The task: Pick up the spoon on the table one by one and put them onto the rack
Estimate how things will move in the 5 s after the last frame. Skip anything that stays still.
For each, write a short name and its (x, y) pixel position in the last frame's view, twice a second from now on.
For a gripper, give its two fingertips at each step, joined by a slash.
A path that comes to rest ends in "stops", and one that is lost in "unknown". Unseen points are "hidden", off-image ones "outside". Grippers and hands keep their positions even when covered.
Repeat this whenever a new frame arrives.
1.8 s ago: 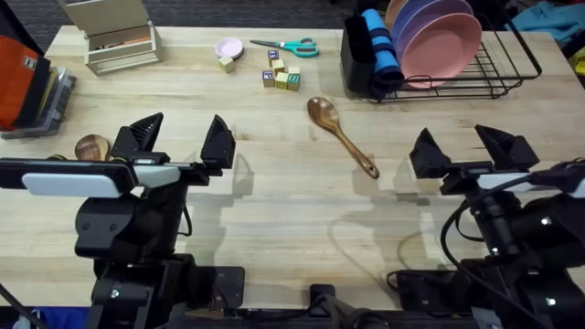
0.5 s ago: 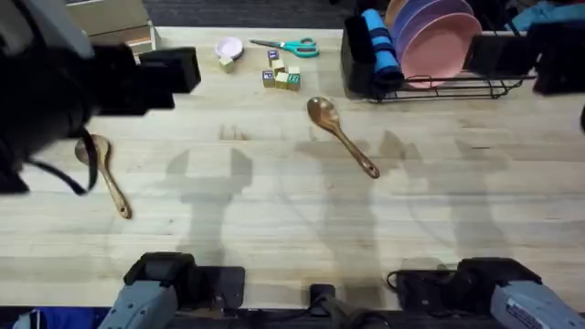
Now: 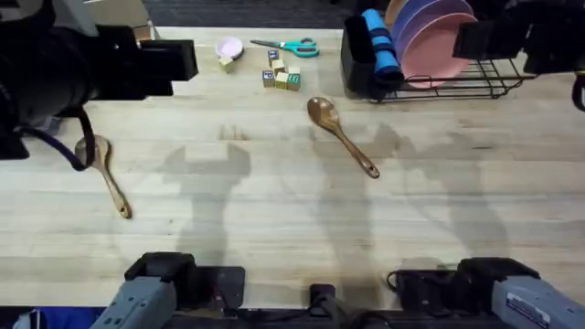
wooden spoon: (102, 172) (102, 172) (102, 172) (102, 172) (102, 172) (102, 172) (102, 172) (102, 172) (111, 169) (120, 162) (182, 71)
robot's left gripper: (101, 53)/(172, 53) (29, 110)/(105, 85) outside/(55, 105) outside/(54, 105) (14, 173)/(73, 140) (50, 181)/(97, 152) (78, 183)/(118, 157) (88, 182)/(120, 157) (106, 164)/(107, 164) (116, 157)/(116, 157) (175, 74)/(175, 74)
robot's right gripper: (464, 36)/(526, 33) (463, 35)/(525, 33) (463, 35)/(526, 32) (464, 34)/(526, 31) (464, 34)/(526, 31) (460, 37)/(520, 34) (450, 43)/(508, 41) stops

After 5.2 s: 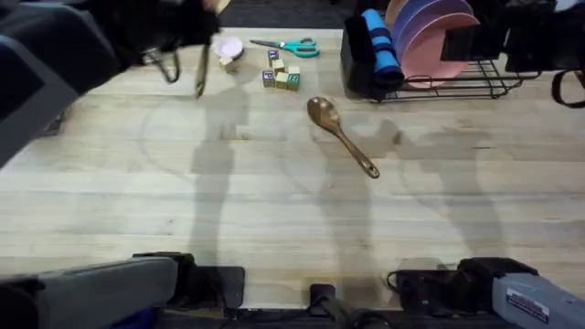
wooden spoon: (207, 35) (267, 22) (326, 9) (356, 6) (360, 12) stops
robot's left gripper: (211, 23)/(211, 23) outside outside outside outside (362, 12)/(374, 12) (338, 14)/(377, 16) (258, 11)/(302, 8) (175, 12)/(228, 5) (164, 17)/(217, 11) (164, 21)/(217, 15)
robot's right gripper: (450, 43)/(508, 41) (450, 43)/(508, 41) (450, 43)/(508, 41) (450, 43)/(508, 41) (450, 43)/(508, 41) (450, 43)/(508, 41) (450, 43)/(508, 41) (437, 43)/(488, 42) (389, 77)/(430, 72) (346, 117)/(381, 107) (324, 139)/(358, 128)

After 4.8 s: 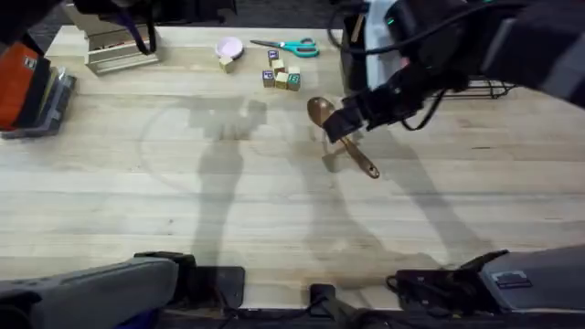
wooden spoon: (340, 134) (340, 134) (340, 134) (341, 137) (348, 124) (358, 82) (366, 27) (368, 14) (363, 16) (362, 23) (358, 25)
robot's right gripper: (332, 134)/(365, 124) (318, 136)/(352, 122) (320, 138)/(352, 126) (338, 130)/(339, 130) (347, 130)/(347, 130) (351, 59)/(351, 59) outside outside outside outside (360, 24)/(360, 24)

